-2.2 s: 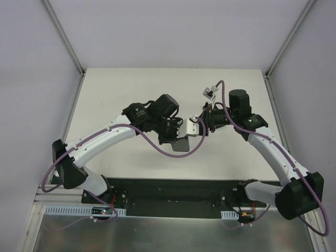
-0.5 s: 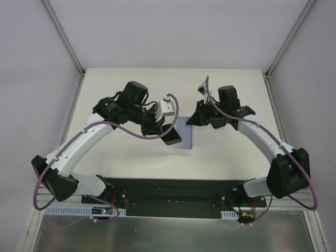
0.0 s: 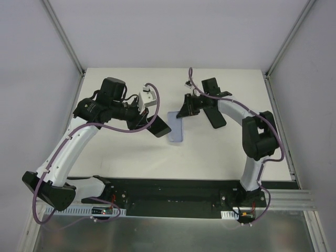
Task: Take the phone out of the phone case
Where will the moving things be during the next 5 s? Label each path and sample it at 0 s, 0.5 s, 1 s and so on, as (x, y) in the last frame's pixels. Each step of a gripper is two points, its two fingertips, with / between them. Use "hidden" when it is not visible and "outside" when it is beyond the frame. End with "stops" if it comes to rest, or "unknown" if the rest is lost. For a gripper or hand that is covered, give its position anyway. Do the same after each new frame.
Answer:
black phone: (157, 125) (156, 127) (156, 129) (155, 133) (157, 135) (161, 134) (164, 133) (162, 132) (158, 130) (154, 131) (153, 133)
lavender phone case: (175, 127) (172, 135) stops
left gripper: (148, 124)/(150, 121) (148, 125)/(150, 122) (148, 128)/(150, 125) (147, 131)/(149, 128) (149, 132)/(151, 130) (152, 131)/(154, 129) (153, 130)/(156, 128) (143, 126)/(150, 125) (127, 124)/(138, 122) (126, 126)/(137, 123) (125, 127)/(137, 123)
right gripper: (176, 116)/(178, 118) (174, 123)/(177, 125) (175, 123)/(184, 122) (178, 129)/(189, 128) (175, 135)/(185, 134) (168, 135)/(174, 136) (163, 136)/(166, 137) (161, 135)/(163, 136) (156, 132)/(158, 133) (152, 133)/(155, 134) (149, 134)/(154, 136)

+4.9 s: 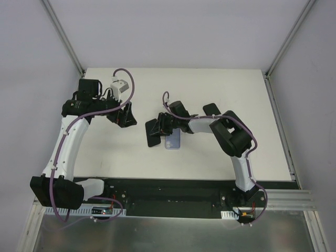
left gripper: (125, 127)/(137, 123) (124, 128)/(137, 123) (124, 128)/(137, 124) (124, 129)/(137, 124) (124, 126)/(137, 122) (124, 118)/(135, 112) (125, 120)/(136, 114) stops
right gripper: (150, 134)/(154, 135) (147, 133)/(153, 136) (148, 135)/(155, 137) (150, 135)/(158, 136) (156, 125)/(168, 125) (191, 111)/(204, 110) (210, 113)/(222, 114) (215, 114)/(227, 114) (210, 113)/(225, 112) (207, 116)/(222, 114) (205, 117)/(220, 115)

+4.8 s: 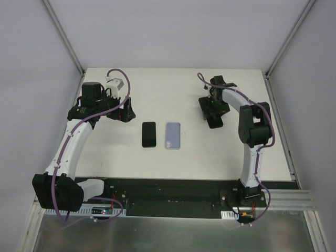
phone in black case: (213, 115) (213, 115) (213, 115) (212, 115) (211, 115) (211, 115) (211, 115) (211, 115) (205, 123) (199, 128) (194, 129)
left gripper: (125, 122)/(135, 116) (126, 122)/(136, 116) (126, 122)/(137, 116) (127, 120)/(139, 116) (128, 120)/(140, 115) (128, 119)/(140, 115) (129, 118)/(140, 114) (129, 118)/(141, 115) (130, 117)/(142, 114) (139, 113)/(153, 112) (154, 110)/(168, 109)
right gripper: (205, 118)/(220, 116) (206, 116)/(219, 113) (207, 115)/(219, 112) (205, 118)/(220, 116) (203, 118)/(220, 115) (203, 118)/(220, 115) (204, 118)/(220, 115) (204, 118)/(219, 115) (198, 125)/(214, 122) (192, 130)/(207, 127) (188, 132)/(201, 128)

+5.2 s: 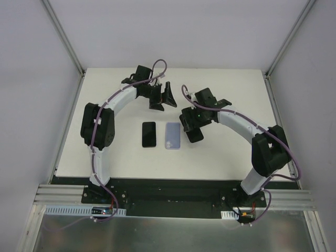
phone in black case: (191, 128) (187, 128) (186, 126) (185, 125) (180, 123) (174, 119) (179, 121) (180, 124) (179, 127) (179, 127) (180, 131)
left gripper: (164, 110)/(176, 107) (175, 119)/(184, 111) (177, 121)/(183, 115) (178, 121)/(181, 118) (176, 122)/(178, 119) (169, 118)/(171, 115) (174, 121)/(176, 118) (176, 120)/(179, 117) (177, 118)/(181, 115) stops
right gripper: (185, 131)/(198, 127) (182, 132)/(195, 127) (181, 130)/(194, 125) (183, 128)/(195, 124) (190, 126)/(202, 123) (185, 125)/(200, 130) (181, 130)/(191, 134) (180, 132)/(188, 135) (181, 133)/(187, 136) (182, 134)/(186, 136) (183, 136)/(187, 138)

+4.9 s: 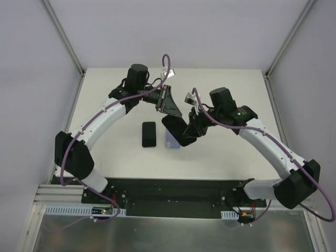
phone in black case: (179, 130) (182, 133) (184, 135) (180, 127) (183, 124) (185, 129) (184, 131) (184, 133) (183, 133) (188, 137) (186, 133)
left gripper: (178, 117)/(182, 115) (179, 120)/(183, 117) (181, 121)/(185, 118) (170, 122)/(175, 115) (161, 115)/(168, 112) (153, 135)/(162, 134) (163, 138)/(169, 138) (164, 138)/(169, 137) (164, 137)/(169, 133) (166, 143)/(172, 137) (154, 137)/(163, 135)
right gripper: (183, 135)/(186, 138) (185, 138)/(189, 140) (188, 141)/(192, 142) (184, 133)/(188, 135) (187, 130)/(190, 132) (189, 136)/(192, 137) (188, 137)/(192, 139) (188, 139)/(191, 140) (187, 139)/(191, 140) (189, 137)/(192, 138) (187, 133)/(190, 135)

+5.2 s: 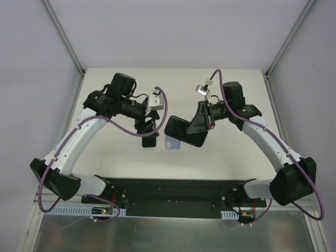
phone in black case: (186, 131) (185, 127) (185, 127) (183, 129) (179, 130) (177, 128) (178, 128) (179, 128) (180, 129) (179, 128) (181, 126)
left gripper: (149, 135)/(159, 134) (158, 129)/(166, 129) (171, 127)/(175, 125) (173, 127)/(177, 125) (171, 128)/(174, 126) (169, 128)/(172, 125) (170, 127)/(173, 125) (172, 127)/(175, 125) (173, 128)/(176, 125) (172, 126)/(175, 124) (172, 123)/(176, 121)
right gripper: (186, 132)/(190, 133) (184, 128)/(187, 130) (184, 128)/(187, 130) (184, 129)/(189, 131) (185, 134)/(193, 135) (183, 140)/(193, 140) (182, 142)/(192, 142) (182, 143)/(192, 142) (183, 142)/(189, 141) (182, 140)/(188, 140) (184, 138)/(188, 138)

